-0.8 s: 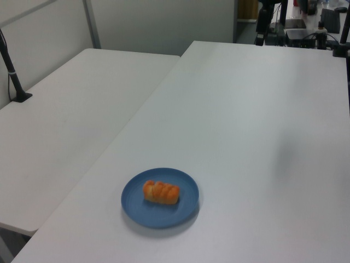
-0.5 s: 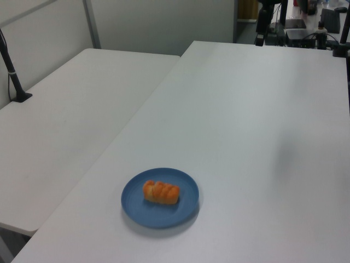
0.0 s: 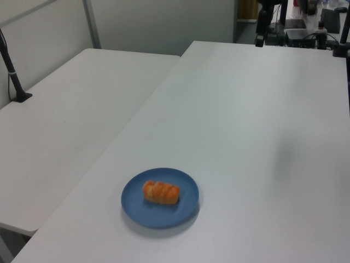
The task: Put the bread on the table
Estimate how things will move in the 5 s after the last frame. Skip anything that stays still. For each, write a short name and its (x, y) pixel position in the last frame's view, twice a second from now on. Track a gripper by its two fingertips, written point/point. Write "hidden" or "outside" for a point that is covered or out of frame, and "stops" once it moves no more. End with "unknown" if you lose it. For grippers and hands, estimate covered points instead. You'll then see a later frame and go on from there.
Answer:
golden bread roll: (161, 192) (161, 192) (161, 192) (161, 192) (161, 192) (161, 192) (161, 192) (161, 193) (160, 191) (160, 182) (178, 168)
gripper: (264, 37)/(259, 47) (258, 54)/(256, 65) (236, 74)/(232, 86) (199, 102)/(194, 117) (183, 130)/(175, 147) (171, 160)/(161, 179) (166, 174)/(156, 194) (164, 182)/(158, 200) (163, 189)/(160, 199) (160, 179)/(157, 188) (174, 164)/(171, 174)

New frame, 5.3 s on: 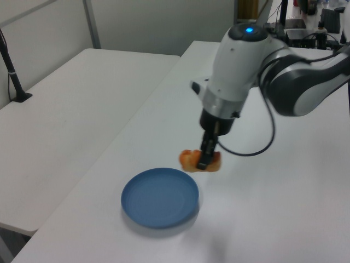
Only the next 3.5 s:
golden bread roll: (200, 161) (248, 170) (278, 193) (282, 212) (284, 220) stops
gripper: (200, 158)/(198, 167) (250, 164)/(250, 174) (278, 186)/(280, 196) (282, 211)/(285, 221) (282, 213)/(287, 229) (279, 202)/(281, 225) (268, 143)/(262, 163) (268, 66)/(253, 78)

